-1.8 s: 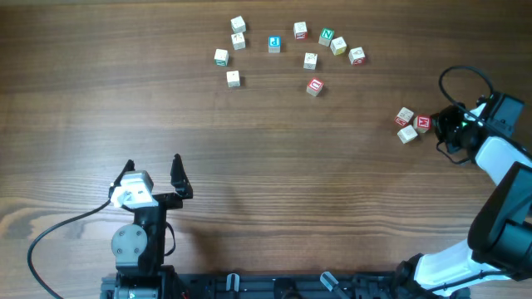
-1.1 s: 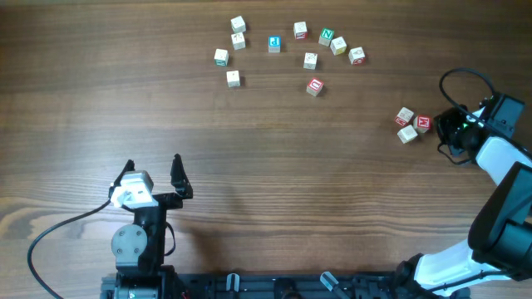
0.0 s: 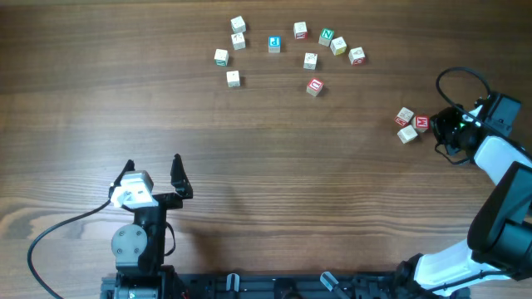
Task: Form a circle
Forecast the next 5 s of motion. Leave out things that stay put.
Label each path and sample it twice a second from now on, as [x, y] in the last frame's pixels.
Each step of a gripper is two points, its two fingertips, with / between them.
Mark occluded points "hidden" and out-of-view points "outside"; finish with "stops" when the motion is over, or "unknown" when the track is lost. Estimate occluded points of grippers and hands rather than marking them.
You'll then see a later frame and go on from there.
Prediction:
right gripper: [430, 122]/[431, 120] [422, 105]/[424, 102] [410, 110]/[411, 108] [410, 124]/[411, 122] [405, 126]/[407, 125] [399, 128]/[400, 127] [392, 130]/[393, 128] [393, 130]/[395, 129] [395, 130]/[396, 128] [387, 131]/[388, 129] [379, 130]/[381, 128]

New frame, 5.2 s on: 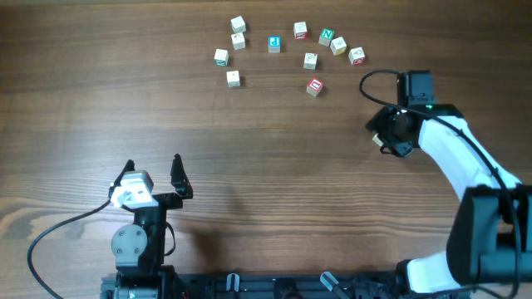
right gripper: [377, 127]/[379, 125] [382, 99]/[383, 97] [384, 90]/[386, 88] [391, 98]/[393, 97] [396, 106]/[397, 104] stops

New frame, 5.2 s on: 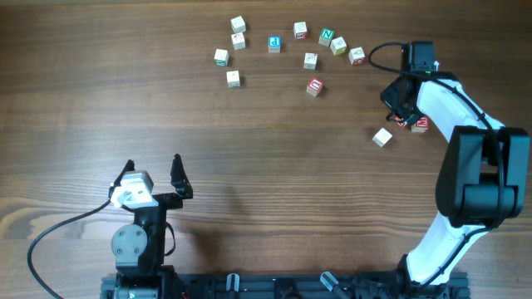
right gripper: [395, 109]/[396, 107] [395, 109]/[397, 107] [396, 109]/[398, 107] [396, 109]/[398, 107] [396, 104]/[398, 102] [396, 99]/[397, 97] [384, 108]/[385, 107] [364, 134]/[366, 132] [368, 139]/[370, 137] stops

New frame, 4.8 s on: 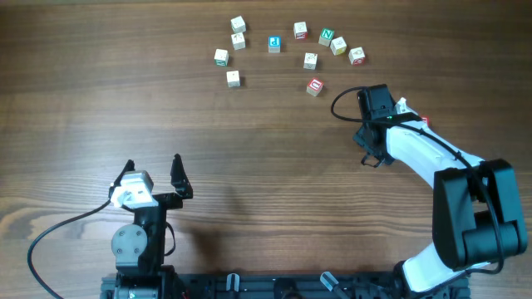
right gripper: [370, 140]/[372, 138] [376, 141]/[377, 139] [383, 140]/[385, 138] [388, 139]/[390, 137] [393, 138]/[395, 136] stops

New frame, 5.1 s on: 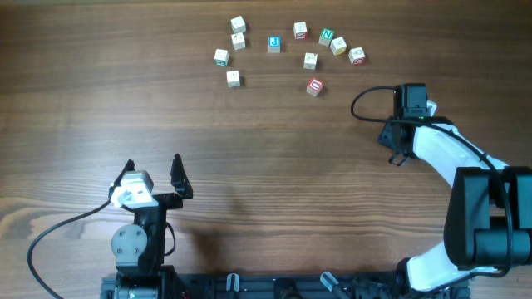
right gripper: [393, 139]/[395, 137] [393, 139]/[395, 137] [391, 142]/[393, 141] [387, 147]/[389, 145] [374, 134]/[376, 132] [376, 123]/[378, 121] [381, 124]/[383, 122] [386, 124]/[388, 122] stops

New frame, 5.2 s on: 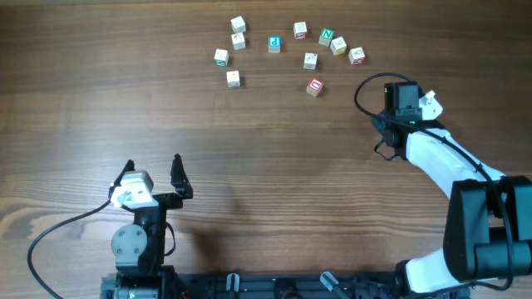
right gripper: [390, 124]/[391, 122] [390, 124]/[392, 122] [391, 124]/[393, 122] [391, 124]/[393, 122] [391, 124]/[393, 122] [391, 124]/[393, 122] [391, 124]/[393, 122] [392, 124]/[394, 122] [388, 128]/[390, 126] [379, 137]/[381, 135] [373, 144]/[375, 142]

